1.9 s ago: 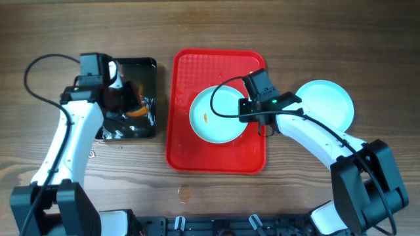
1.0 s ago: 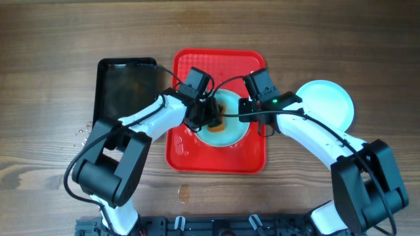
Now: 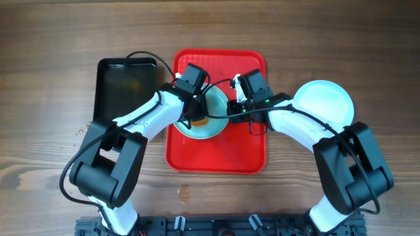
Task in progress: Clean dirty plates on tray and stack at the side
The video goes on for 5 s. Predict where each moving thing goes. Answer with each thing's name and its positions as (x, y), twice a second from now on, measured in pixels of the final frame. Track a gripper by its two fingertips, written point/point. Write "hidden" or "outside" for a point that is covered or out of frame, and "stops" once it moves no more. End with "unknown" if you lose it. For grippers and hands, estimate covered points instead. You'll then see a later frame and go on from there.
light blue plate: (202, 111) (202, 112) (203, 112) (210, 113) (217, 117) (218, 116) (218, 118) (224, 110) (225, 99) (222, 93) (223, 93)
orange and green sponge: (198, 113) (193, 112) (184, 111) (161, 101) (135, 96) (134, 108) (132, 112) stops
robot's left gripper: (197, 112)/(198, 112) (197, 112)/(197, 112) (178, 109)/(178, 109) (159, 97)/(159, 97) (125, 90)/(125, 89) (130, 111)/(136, 108) (120, 117)/(148, 105) stops
robot's right gripper: (228, 112)/(232, 111) (230, 111)/(230, 111) (232, 113)/(232, 113) (239, 114)/(240, 114) (247, 108)/(247, 108) (246, 111)/(246, 111) (243, 114)/(243, 114) (255, 95)/(255, 95) (252, 86)/(252, 86) (240, 87)/(240, 87) (240, 86)/(240, 86)

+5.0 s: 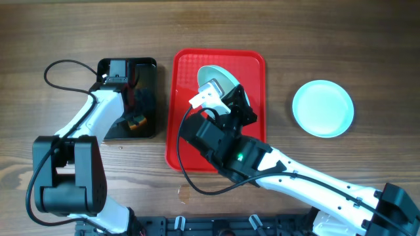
light blue plate: (223, 93) (223, 93) (222, 92) (220, 90) (248, 90) (303, 97) (322, 106) stops
robot's right gripper: (240, 86)/(240, 86) (240, 86)/(240, 86) (239, 85)/(240, 85) (240, 85)/(240, 85) (271, 89)/(271, 89) (339, 109)/(340, 109) (335, 109)/(345, 118) (281, 114)/(305, 113) (284, 119)/(311, 115) (309, 129)/(347, 128) (306, 118)/(340, 118)

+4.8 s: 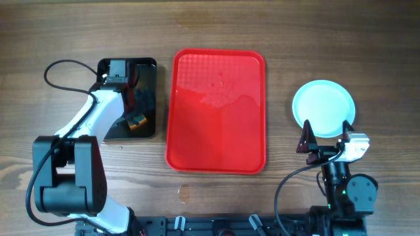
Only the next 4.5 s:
robot's left gripper: (120, 117)/(148, 105) (120, 117)/(148, 105) (120, 117)/(148, 105) (111, 98)/(143, 85) (87, 119)/(119, 108) (95, 126)/(125, 117) (99, 130)/(128, 120) stops

